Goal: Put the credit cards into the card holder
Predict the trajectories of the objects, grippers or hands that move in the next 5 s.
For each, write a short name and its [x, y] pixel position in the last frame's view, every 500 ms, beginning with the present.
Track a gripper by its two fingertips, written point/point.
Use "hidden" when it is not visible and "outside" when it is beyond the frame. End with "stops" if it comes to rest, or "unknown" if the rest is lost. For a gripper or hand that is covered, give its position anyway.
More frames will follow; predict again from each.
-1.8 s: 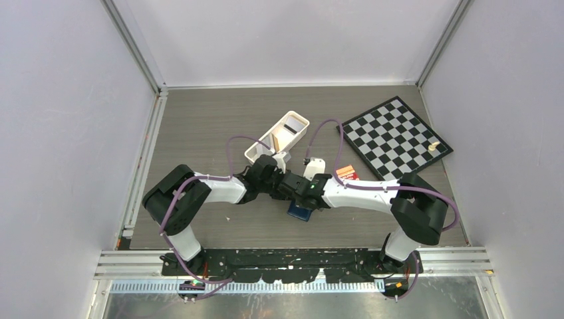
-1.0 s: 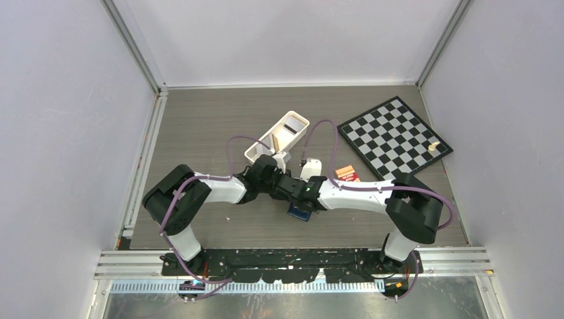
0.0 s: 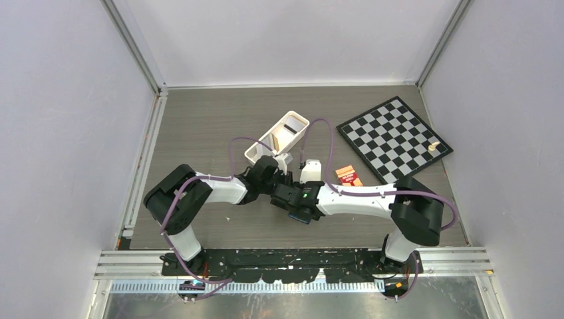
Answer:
robot's left gripper: [297, 199]/[300, 199] [298, 199]/[300, 200] [297, 207]/[301, 207] [292, 221]/[299, 221] [290, 215]/[296, 212] [276, 201]/[285, 199] [280, 198]/[288, 195] stops
robot's right gripper: [309, 198]/[309, 198] [308, 197]/[308, 197] [308, 203]/[324, 205] [310, 208]/[323, 212] [297, 195]/[308, 197] [304, 192]/[314, 191] [299, 200]/[308, 197] [299, 203]/[304, 201] [299, 201]/[304, 199] [302, 199]/[303, 199] [303, 198]/[303, 198]

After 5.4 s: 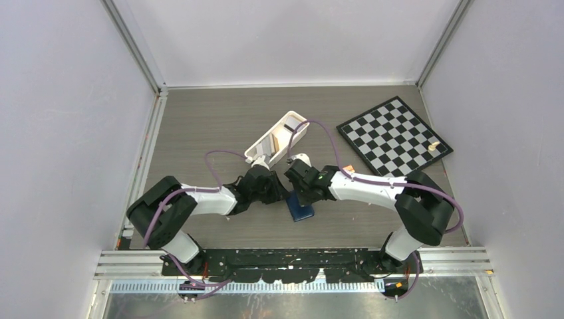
blue card holder: [300, 205] [300, 205] [300, 205] [300, 204] [300, 204] [300, 204] [296, 205] [294, 205] [296, 201] [301, 196] [307, 192]
robot's left gripper: [285, 195]/[289, 194] [286, 195]/[289, 194] [286, 195]/[289, 194] [288, 193]/[291, 192] [288, 193]/[291, 192] [288, 193]/[290, 192] [286, 192]/[289, 191] [286, 191]/[288, 191] [282, 191]/[284, 190] [257, 179]/[276, 174] [209, 149]/[236, 147]
robot's right gripper: [303, 200]/[303, 200] [302, 201]/[302, 201] [302, 203]/[302, 203] [299, 204]/[300, 204] [299, 202]/[299, 202] [298, 204]/[298, 204] [293, 205]/[293, 205] [291, 204]/[291, 204] [289, 202]/[289, 202] [304, 176]/[315, 178] [352, 149]/[369, 152]

